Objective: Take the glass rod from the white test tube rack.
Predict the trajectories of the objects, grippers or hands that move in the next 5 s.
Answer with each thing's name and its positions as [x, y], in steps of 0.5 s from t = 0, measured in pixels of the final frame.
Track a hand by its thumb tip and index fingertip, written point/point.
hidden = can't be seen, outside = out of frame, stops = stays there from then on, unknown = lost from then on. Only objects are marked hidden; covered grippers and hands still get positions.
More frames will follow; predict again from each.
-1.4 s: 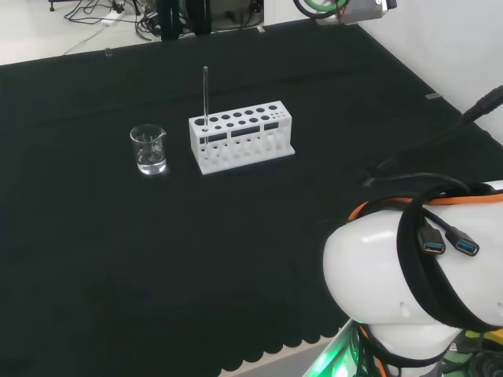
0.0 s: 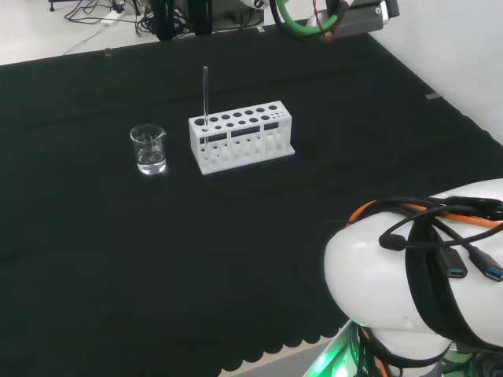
white robot hand: outside outside outside outside outside outside [191, 24]/[188, 1] [192, 39]/[188, 6] [195, 55]/[190, 21] [197, 73]/[191, 42] [198, 83]/[193, 57]

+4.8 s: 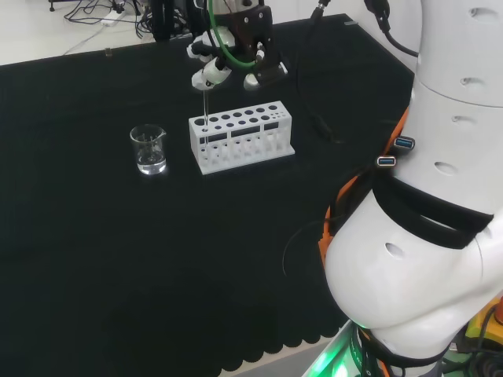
clear glass rod: [207, 114] [207, 114] [207, 114] [207, 114] [207, 114] [206, 114] [203, 115] [201, 102] [198, 85] [197, 70] [200, 64]
white robot hand: [197, 82]/[192, 53] [200, 85]/[194, 62] [199, 83]/[195, 66] [199, 81]/[197, 70] [200, 81]/[198, 72] [199, 79]/[196, 71] [196, 83]/[191, 75] [194, 70]/[189, 61] [193, 52]/[188, 42] [195, 40]/[189, 31] [196, 29]/[189, 20]

